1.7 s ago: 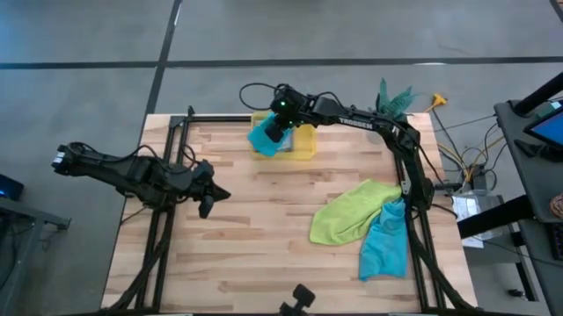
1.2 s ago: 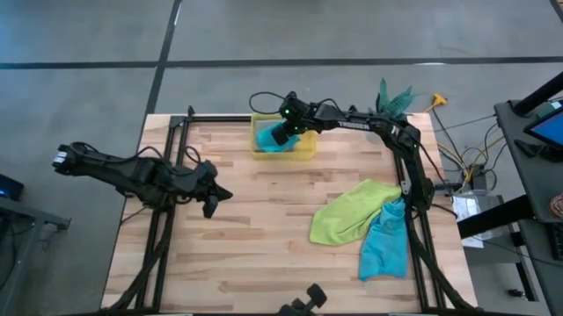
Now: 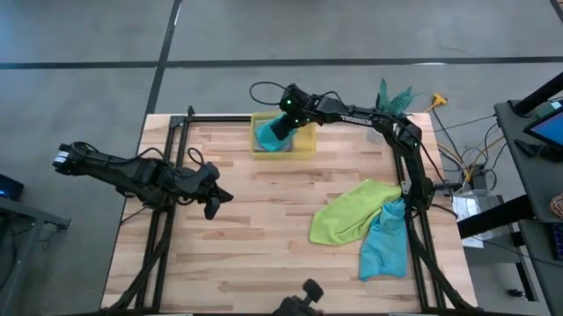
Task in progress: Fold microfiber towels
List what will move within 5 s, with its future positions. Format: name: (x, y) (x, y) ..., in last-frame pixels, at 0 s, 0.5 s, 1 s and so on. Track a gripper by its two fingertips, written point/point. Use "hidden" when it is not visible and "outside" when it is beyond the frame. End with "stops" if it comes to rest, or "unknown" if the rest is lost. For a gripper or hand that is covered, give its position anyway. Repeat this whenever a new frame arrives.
robot's left gripper: (233, 198)/(233, 198) (236, 192)/(236, 192) (243, 185)/(243, 185) (244, 159)/(244, 159) (256, 129)/(256, 129) (268, 124)/(268, 124) (263, 124)/(263, 124) (261, 127)/(261, 127) (260, 127)/(260, 127) (258, 133)/(258, 133) (233, 132)/(233, 132)
robot's right gripper: (281, 124)/(282, 123) (279, 132)/(280, 131) (280, 132)/(288, 125) (286, 139)/(295, 134) (291, 130)/(298, 125) (291, 128)/(297, 122) (287, 132)/(293, 129) (284, 131)/(289, 128) (282, 134)/(286, 131) (283, 131)/(283, 130) (281, 130)/(281, 130)

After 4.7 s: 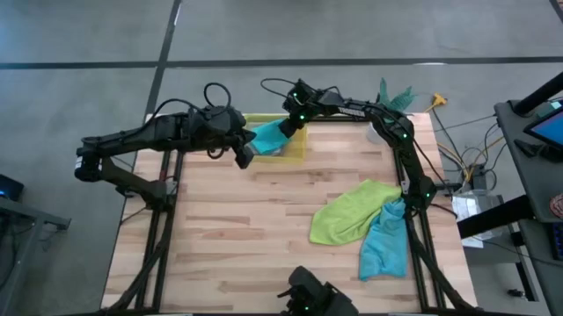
folded blue towel: (268, 136) (268, 125) (267, 117) (258, 123) (255, 127) (252, 131) (249, 137) (254, 139) (259, 140) stops
robot's left gripper: (255, 135)/(255, 135) (228, 127)/(228, 127) (218, 111)/(218, 111) (214, 110)/(214, 110) (215, 113)/(215, 113) (214, 115)/(214, 115) (214, 115)/(214, 115) (217, 117)/(217, 117) stops
robot's right gripper: (281, 132)/(281, 132) (280, 123)/(280, 123) (273, 108)/(273, 108) (263, 116)/(263, 116) (261, 122)/(261, 122) (256, 125)/(256, 125) (254, 132)/(254, 132) (263, 133)/(263, 133) (269, 137)/(270, 136) (270, 136)/(277, 132) (261, 121)/(268, 118)

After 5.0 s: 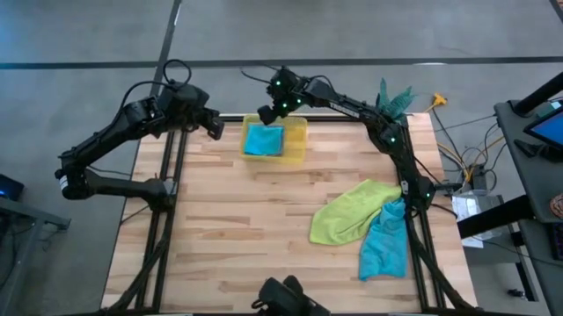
robot's right gripper: (261, 121)/(268, 118) (270, 138)/(276, 135) (272, 123)/(279, 121) (283, 134)/(290, 132) (275, 125)/(282, 126) (276, 130)/(283, 132) (277, 130)/(284, 132) (274, 129)/(281, 131) (275, 129)/(279, 130) (276, 130)/(276, 130) (269, 122)/(269, 122)

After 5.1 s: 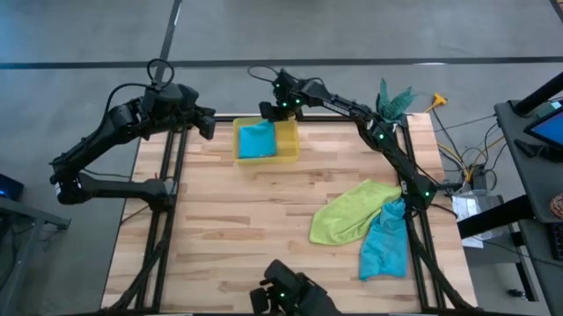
robot's left gripper: (215, 111)/(215, 112) (215, 112)/(215, 112) (215, 112)/(215, 112) (230, 119)/(230, 119) (254, 110)/(254, 110) (250, 113)/(250, 113) (246, 134)/(246, 134) (242, 141)/(242, 141) (235, 147)/(235, 147) (238, 141)/(238, 141) (239, 138)/(239, 138)
robot's right gripper: (269, 122)/(269, 122) (269, 124)/(270, 124) (266, 118)/(273, 118) (260, 115)/(265, 114) (284, 99)/(289, 95) (285, 98)/(287, 97) (268, 114)/(268, 114) (267, 124)/(267, 124) (264, 127)/(264, 127) (260, 126)/(260, 126) (257, 126)/(257, 126)

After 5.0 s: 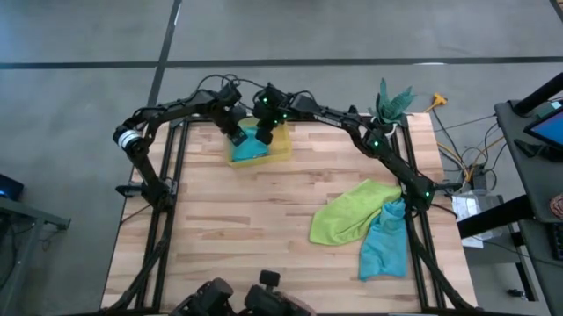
folded blue towel: (249, 143) (248, 144) (245, 145) (245, 146) (245, 146) (245, 145) (249, 144) (254, 144) (261, 141) (269, 138) (271, 138)
yellow plastic bin: (258, 142) (257, 142) (255, 143) (254, 143) (254, 143) (254, 142) (258, 141) (263, 140) (271, 139) (279, 137) (281, 137)
robot's left gripper: (239, 138)/(239, 138) (237, 144)/(237, 144) (237, 137)/(237, 137) (234, 123)/(234, 123) (225, 112)/(225, 112) (215, 142)/(215, 142) (216, 166)/(216, 166) (226, 162)/(226, 162) (236, 133)/(236, 133) (245, 132)/(245, 132) (247, 137)/(247, 137)
robot's right gripper: (257, 126)/(257, 126) (259, 133)/(259, 133) (261, 133)/(261, 133) (275, 130)/(275, 130) (264, 125)/(264, 125) (265, 107)/(265, 107) (284, 78)/(284, 78) (287, 91)/(287, 91) (288, 90)/(288, 90) (285, 99)/(285, 99) (310, 116)/(310, 116)

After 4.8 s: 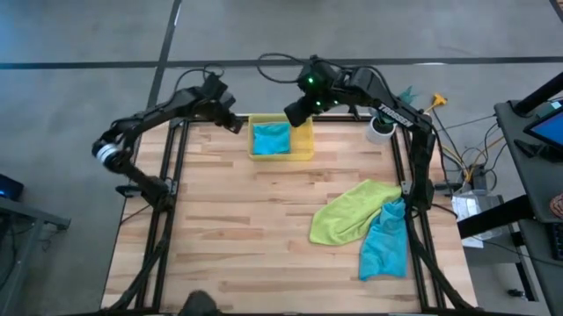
robot's left gripper: (238, 126)/(238, 126) (265, 154)/(265, 154) (279, 161)/(279, 161) (281, 156)/(281, 156) (285, 158)/(285, 158) (298, 159)/(298, 159) (313, 156)/(313, 156) (310, 191)/(310, 191) (317, 194)/(316, 197) (318, 214)/(312, 227) (319, 236)/(312, 248)
robot's right gripper: (298, 109)/(298, 109) (310, 119)/(310, 119) (321, 118)/(321, 118) (327, 111)/(327, 111) (328, 113)/(328, 113) (335, 102)/(335, 102) (354, 108)/(354, 108) (348, 137)/(348, 137) (351, 143)/(352, 143) (347, 163)/(348, 163) (347, 165)/(347, 164)

